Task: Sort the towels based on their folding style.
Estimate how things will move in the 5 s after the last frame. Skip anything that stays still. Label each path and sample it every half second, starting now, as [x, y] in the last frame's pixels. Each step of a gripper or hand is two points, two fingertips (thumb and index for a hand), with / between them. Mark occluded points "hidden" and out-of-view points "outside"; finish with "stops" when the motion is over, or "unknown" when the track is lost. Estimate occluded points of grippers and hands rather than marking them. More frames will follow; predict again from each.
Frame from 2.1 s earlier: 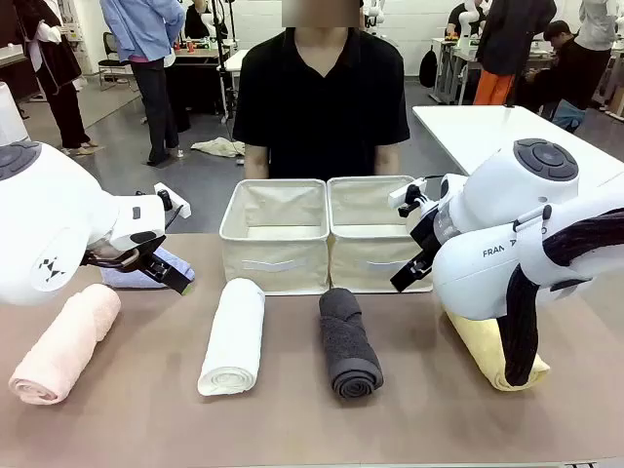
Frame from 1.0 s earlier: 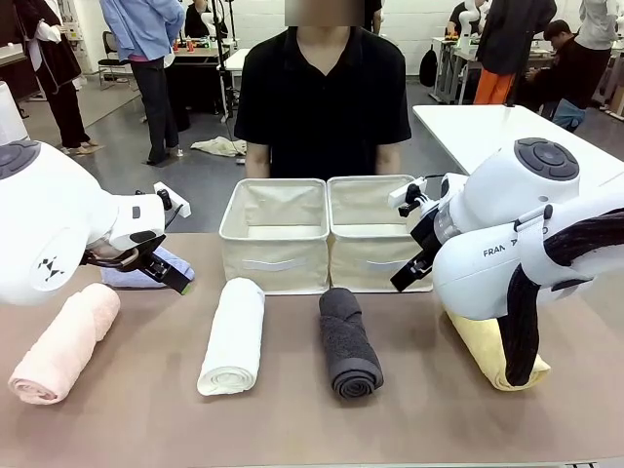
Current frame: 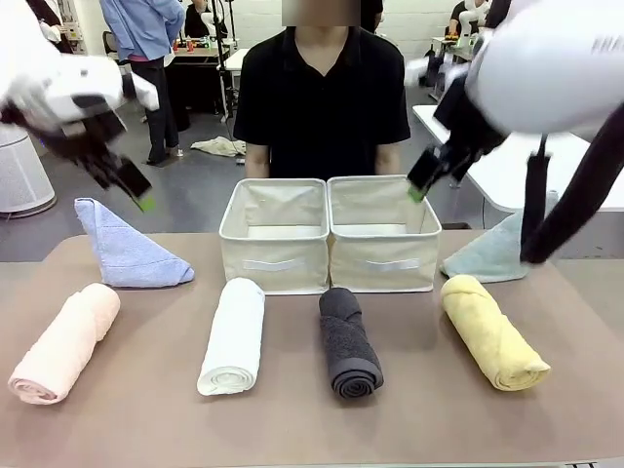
robot's left gripper: [153, 210]/[119, 190] [134, 152]/[97, 130] [137, 160]/[100, 139] [110, 122]/[87, 111] outside outside outside outside stops
robot's right gripper: [453, 184]/[414, 203] [466, 146]/[424, 164] [466, 153]/[424, 171] [476, 133]/[458, 132] [565, 137]/[575, 118] [566, 138]/[574, 119] outside outside stops

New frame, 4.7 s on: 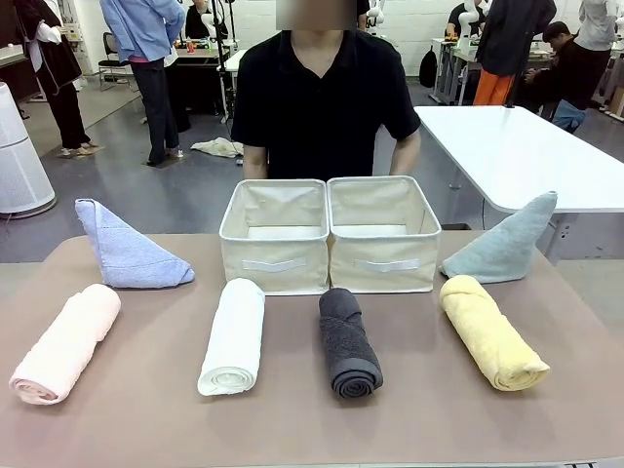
yellow rolled towel: [492, 333] [492, 333] [492, 333] [493, 332] [495, 316] [471, 229] [400, 185] [373, 196] [372, 211] [372, 219] [372, 219]
hand on the right: outside [360, 119]/[353, 126] [452, 243]/[472, 252] [481, 307]/[521, 313] [470, 309]/[522, 311] [450, 219]/[492, 231] [394, 173]/[402, 197] [369, 182]/[361, 205] [362, 201]/[354, 225] [359, 210]/[352, 235] [351, 210]/[354, 235]
robot's left gripper: outside outside outside outside outside outside outside outside outside [11, 164]/outside [28, 186]/[17, 177]

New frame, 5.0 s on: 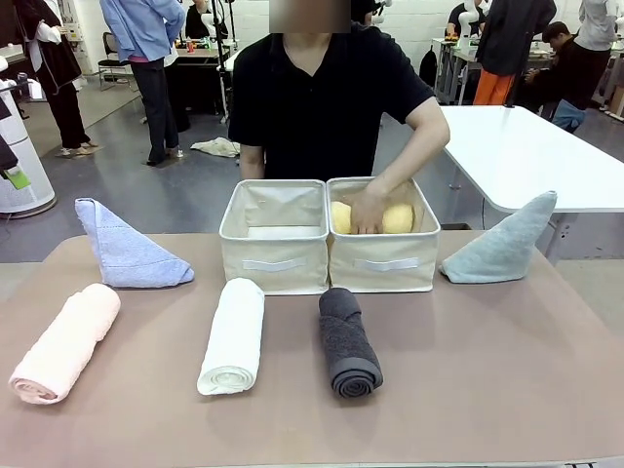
white rolled towel: [233, 337] [233, 337] [233, 337] [233, 337] [233, 337] [233, 337] [233, 337] [229, 340] [224, 344] [222, 343] [176, 293]
lavender-blue triangular folded towel: [128, 253] [128, 253] [128, 253] [128, 253] [128, 253] [128, 253] [128, 253] [122, 251] [99, 241] [44, 210] [27, 201]
hand on the right: [351, 210]/[354, 235] [363, 149]/[361, 158] [367, 127]/[362, 136] [357, 120]/[353, 128] [325, 126]/[320, 134] [278, 155]/[273, 166] [234, 241]/[241, 266] [213, 302]/[238, 337] [204, 323]/[247, 361] [206, 321]/[250, 365] [179, 268]/[192, 314]
robot's left gripper: [28, 186]/[17, 177] [28, 190]/[17, 181] [64, 193]/[66, 173] [75, 209]/[83, 191] [83, 214]/[94, 200] [95, 226]/[104, 215] [95, 227]/[101, 220] [96, 226]/[99, 224] [73, 213]/[75, 211] outside outside

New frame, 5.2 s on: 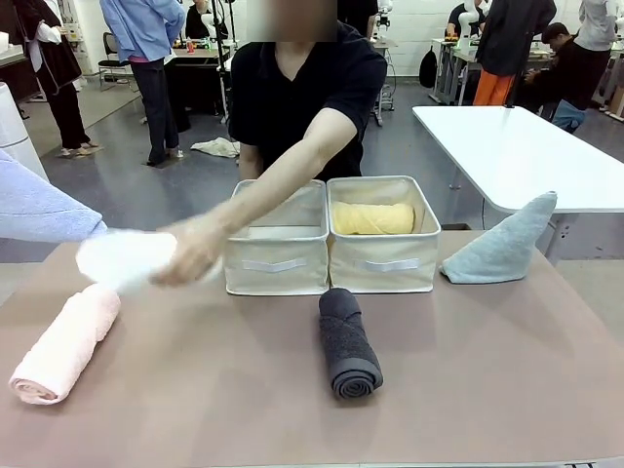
white rolled towel: [146, 260] [218, 160] [315, 157] [365, 175] [375, 195] [375, 216] [375, 224] [374, 231] stops
lavender-blue triangular folded towel: [27, 202] [5, 206] hidden [37, 171] [47, 165] [59, 158] [140, 138] [229, 144] [248, 175] [243, 190] [248, 187]
hand on the right: [161, 234]/[153, 281] [219, 142]/[198, 154] [312, 138]/[295, 149] [366, 156]/[352, 174] [373, 179]/[358, 201] [368, 202]/[353, 228] [365, 206]/[353, 235] [356, 213]/[360, 240] [349, 217]/[359, 240] [357, 220]/[348, 237] [364, 220]/[354, 237]
robot's left gripper: outside outside outside outside outside/[3, 112] [8, 110]/[11, 107] [118, 81]/[122, 77] [206, 103]/[209, 98] [214, 140]/[215, 136] [213, 154]/[214, 150] [215, 152]/[216, 148]

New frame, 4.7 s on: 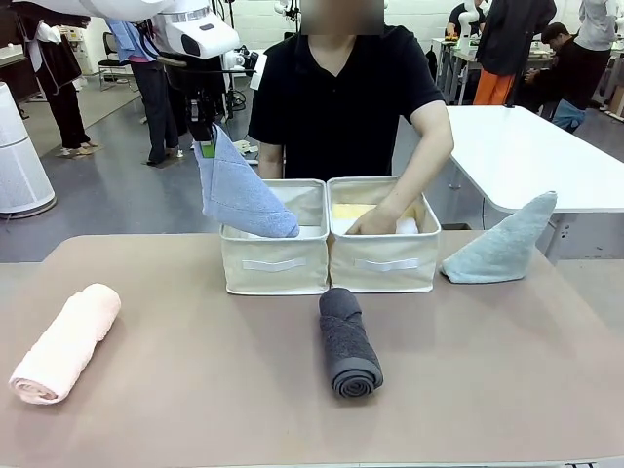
lavender-blue triangular folded towel: [242, 193] [252, 183] [260, 199] [264, 230] [263, 246] stops
hand on the right: [359, 220]/[345, 236] [368, 220]/[360, 237] [377, 221]/[371, 239] [375, 222]/[367, 239] [366, 220]/[355, 237] [388, 185]/[379, 199] [416, 133]/[411, 142] outside outside outside outside
robot's left gripper: [213, 154]/[214, 150] [221, 145]/[222, 141] [236, 171]/[235, 167] [244, 198]/[243, 194] [248, 221]/[247, 218] [249, 227]/[248, 218] [249, 225]/[249, 207] [249, 220]/[249, 200] [225, 186]/[228, 162] [101, 175]/[107, 146] [84, 203]/[91, 173]

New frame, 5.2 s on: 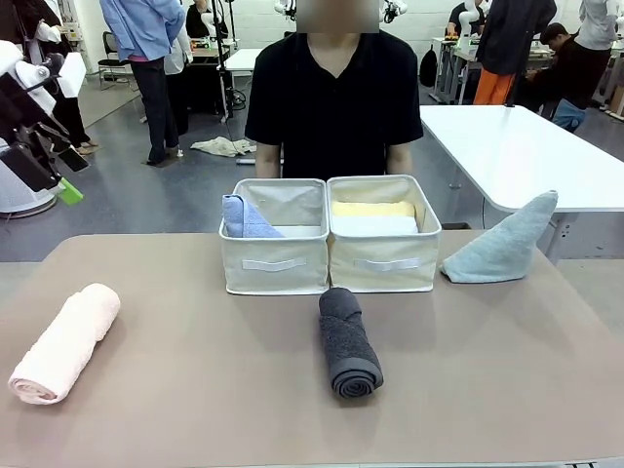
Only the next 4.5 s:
pink rolled towel: [65, 344] [65, 344] [65, 344] [65, 344] [65, 344] [80, 291] [98, 225] [211, 140] [329, 153] [373, 197]
hand on the left: outside outside [263, 201]/[248, 209] [188, 263]/[151, 269] [113, 326]/[53, 328] [114, 289]/[52, 285] [134, 227]/[76, 215] [221, 140]/[191, 158] [321, 144]/[326, 165] [372, 181]/[385, 205]
robot's left gripper: [81, 199]/[88, 169] [80, 197]/[87, 167] [79, 196]/[86, 166] outside outside outside outside stops

